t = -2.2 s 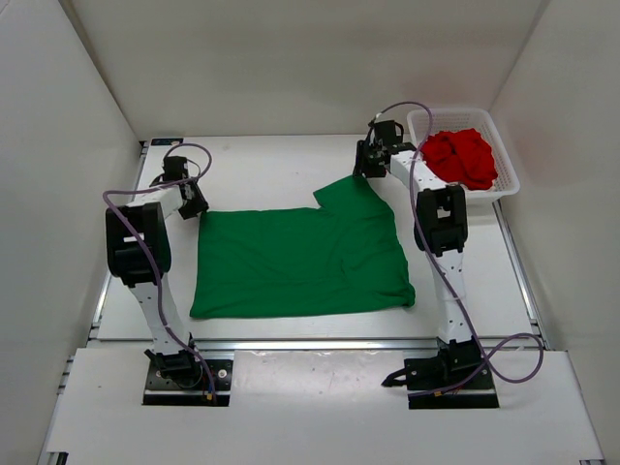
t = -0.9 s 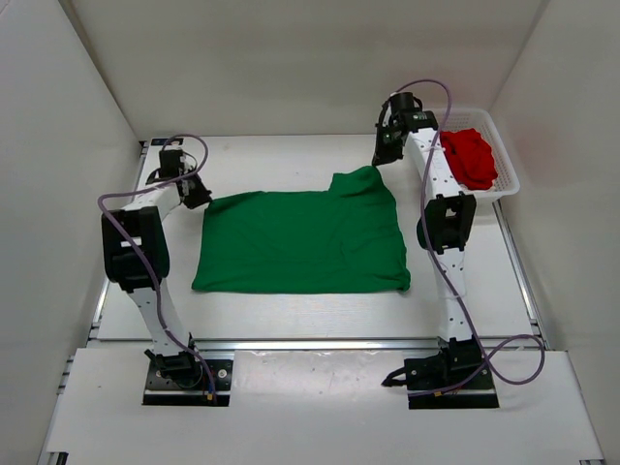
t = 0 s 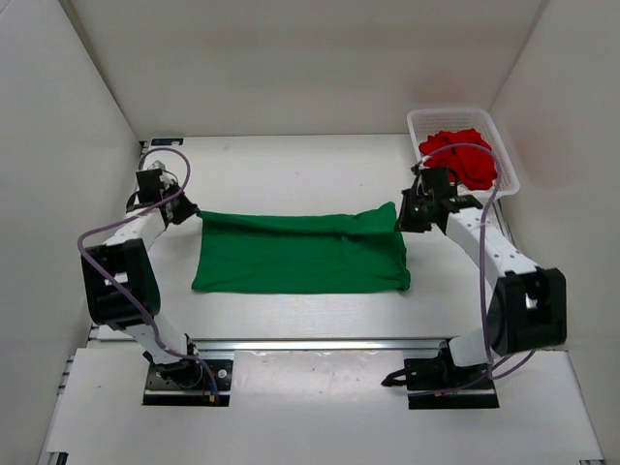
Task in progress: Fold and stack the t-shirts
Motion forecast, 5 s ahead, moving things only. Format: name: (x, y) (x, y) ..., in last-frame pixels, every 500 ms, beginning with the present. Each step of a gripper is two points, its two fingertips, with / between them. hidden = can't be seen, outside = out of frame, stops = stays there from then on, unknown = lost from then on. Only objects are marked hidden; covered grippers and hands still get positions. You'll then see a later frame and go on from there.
green t-shirt: (303, 252) (304, 256) (304, 259) (304, 260) (304, 260) (304, 260) (306, 264) (306, 265) (309, 268) stops
robot's left gripper: (197, 209)/(197, 209) (195, 225)/(195, 225) (191, 247)/(196, 241) (258, 231)/(260, 230) (271, 263)/(272, 262) (272, 257)/(273, 257) (273, 254)/(274, 254) (282, 238)/(283, 238) (249, 254)/(249, 253) (260, 236)/(261, 235) (286, 236)/(287, 236)
robot's right gripper: (396, 227)/(399, 228) (402, 253)/(404, 254) (403, 271)/(409, 274) (363, 238)/(369, 238) (348, 238)/(358, 237) (354, 249)/(356, 249) (349, 283)/(353, 283) (371, 260)/(374, 260) (390, 291)/(393, 291) (393, 264)/(401, 268) (410, 233)/(417, 236)

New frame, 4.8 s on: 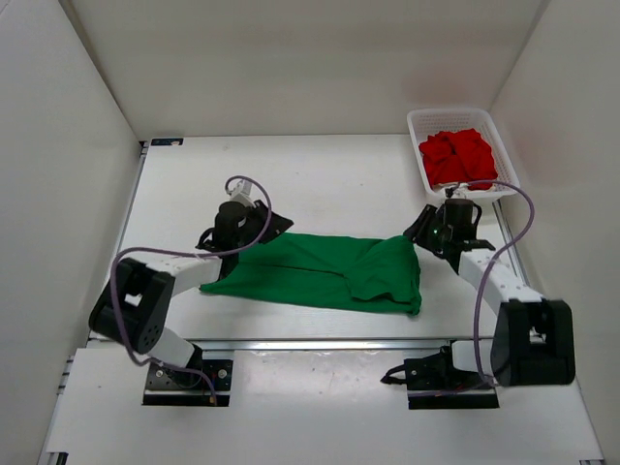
green t-shirt: (313, 270) (312, 270) (311, 268) (311, 268) (312, 268) (313, 268) (308, 260) (289, 229) (291, 224) (291, 224) (297, 227)
robot's left gripper: (290, 222)/(291, 222) (272, 237)/(272, 237) (253, 239)/(253, 239) (274, 232)/(274, 232) (350, 264)/(350, 264) (352, 290)/(353, 290) (321, 259)/(322, 259) (265, 243)/(267, 243) (260, 255)/(262, 255) (261, 256)/(264, 256) (263, 259)/(266, 258)
robot's right gripper: (405, 233)/(414, 237) (414, 236)/(416, 237) (418, 240)/(421, 242) (403, 229)/(407, 230) (386, 289)/(388, 290) (389, 283)/(393, 284) (369, 256)/(371, 256) (322, 168)/(324, 169) (326, 150)/(333, 150) (300, 270)/(311, 270) (293, 255)/(296, 255)

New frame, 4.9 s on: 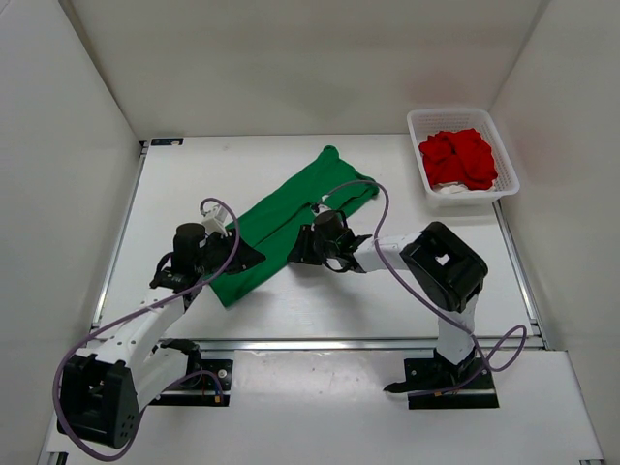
green t-shirt: (291, 224) (312, 233) (318, 238) (317, 237) (309, 232) (309, 232) (309, 232) (308, 235) (312, 232) (315, 223) (315, 217)
robot's left gripper: (261, 257)/(264, 256) (268, 267)/(272, 266) (252, 287)/(264, 286) (259, 294)/(264, 294) (257, 297)/(268, 297) (266, 302)/(270, 302) (265, 310)/(274, 310) (269, 310)/(269, 310) (271, 303)/(271, 303) (282, 228)/(282, 228) (280, 220)/(280, 220)
robot's right gripper: (289, 257)/(296, 258) (342, 258)/(346, 259) (363, 205)/(377, 211) (364, 195)/(367, 197) (338, 180)/(349, 182) (346, 264)/(358, 265) (343, 307)/(352, 309) (341, 310)/(343, 311) (346, 319)/(348, 319) (356, 237)/(358, 237) (353, 221)/(354, 222)

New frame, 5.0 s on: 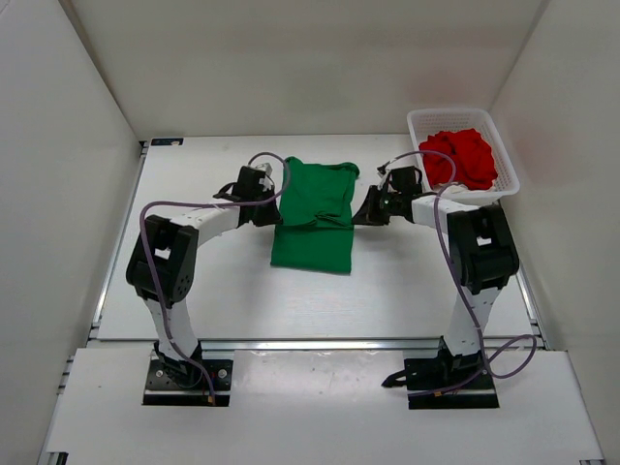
green t-shirt: (315, 217) (315, 217) (314, 220) (310, 228) (310, 229) (309, 236) (309, 234) (309, 228) (309, 224) stops
robot's left gripper: (280, 220)/(280, 220) (272, 204)/(277, 202) (286, 264)/(289, 264) (275, 269)/(281, 267) (271, 281)/(283, 279) (279, 285)/(279, 285) (268, 300)/(268, 300) (267, 212)/(267, 212) (272, 206)/(272, 205) (267, 190)/(273, 187) (292, 212)/(296, 210)
robot's right gripper: (353, 221)/(354, 221) (356, 211)/(359, 212) (333, 266)/(335, 266) (343, 275)/(350, 276) (351, 275)/(359, 277) (351, 281)/(353, 281) (354, 303)/(356, 303) (350, 195)/(352, 195) (346, 196)/(348, 197) (346, 194)/(351, 195) (325, 205)/(327, 206)

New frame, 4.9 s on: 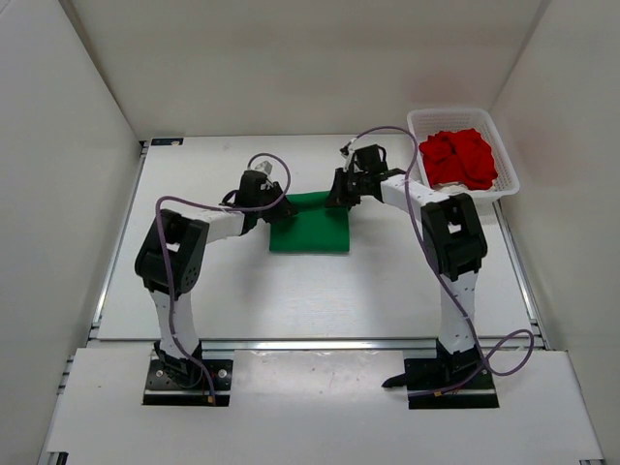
green t-shirt: (309, 223) (309, 221) (307, 223) (307, 224) (323, 215) (248, 198) (169, 183) (169, 176) (169, 169) (169, 164) (169, 164)
robot's left gripper: (292, 213)/(296, 211) (284, 197)/(288, 194) (272, 201)/(278, 194) (258, 229)/(273, 220) (293, 225)/(293, 225) (210, 180)/(210, 180) (179, 195)/(179, 195) (172, 190)/(173, 184) (167, 197)/(174, 174) (282, 205)/(301, 196) (307, 290)/(327, 296)
robot's right gripper: (325, 205)/(327, 206) (334, 198)/(336, 199) (333, 199)/(336, 200) (332, 201)/(344, 202) (336, 241)/(347, 242) (337, 246)/(347, 247) (334, 262)/(343, 262) (337, 263)/(348, 264) (337, 270)/(348, 270) (360, 210)/(362, 210) (454, 159)/(468, 167)

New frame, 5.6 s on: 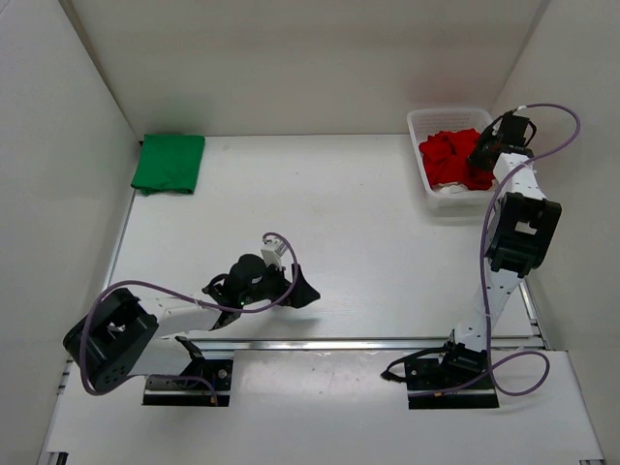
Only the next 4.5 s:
red t-shirt: (459, 159) (451, 144) (381, 171) (325, 247) (323, 270) (323, 270) (323, 270) (324, 266) (327, 259) (315, 141)
robot's left gripper: (299, 289)/(319, 294) (298, 287)/(317, 291) (262, 248)/(281, 244) (237, 252)/(255, 243) (226, 260)/(247, 249) (212, 270)/(235, 257) (205, 274)/(225, 261) (215, 267)/(222, 263) (228, 225)/(228, 225) (194, 81)/(194, 81)
robot's right gripper: (468, 159)/(472, 162) (480, 123)/(482, 124) (392, 74)/(394, 72) (371, 174)/(372, 174) (366, 169)/(377, 172) (356, 290)/(368, 290) (354, 302)/(365, 302) (350, 301)/(355, 300) (356, 256)/(357, 256) (410, 48)/(412, 48)

